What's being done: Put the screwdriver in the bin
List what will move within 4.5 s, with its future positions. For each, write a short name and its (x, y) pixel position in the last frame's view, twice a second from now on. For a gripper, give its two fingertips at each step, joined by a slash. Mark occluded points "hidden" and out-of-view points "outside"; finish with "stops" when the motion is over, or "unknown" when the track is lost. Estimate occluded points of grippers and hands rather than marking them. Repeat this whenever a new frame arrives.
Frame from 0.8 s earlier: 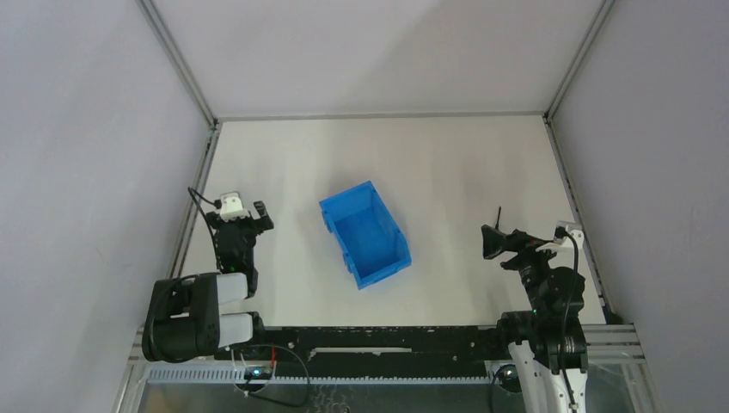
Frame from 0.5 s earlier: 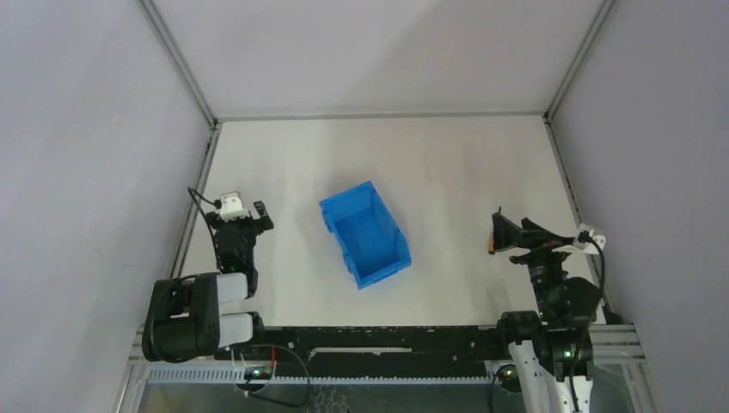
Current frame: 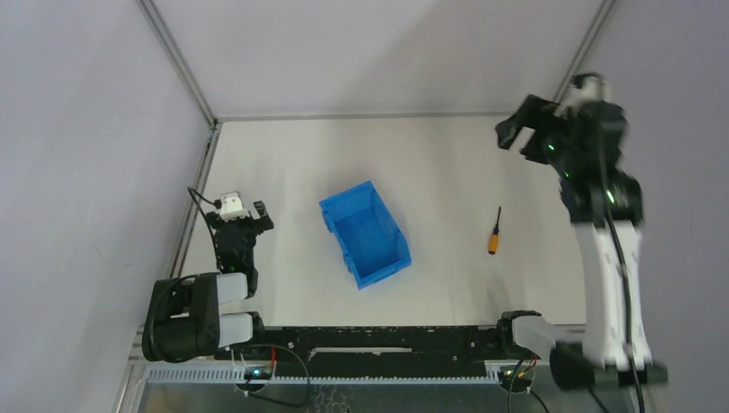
orange-handled screwdriver: (496, 232) (496, 232) (499, 204) (485, 182) (405, 194) (364, 229) (367, 245) stops
right gripper: (502, 146)/(525, 155) (480, 227)/(508, 235) (490, 204)/(506, 208) (481, 184)/(489, 186) (402, 198)/(410, 197) (362, 233)/(370, 231) (361, 250)/(376, 244) (375, 236)/(396, 232) (424, 214)/(444, 217) (451, 245)/(470, 250)

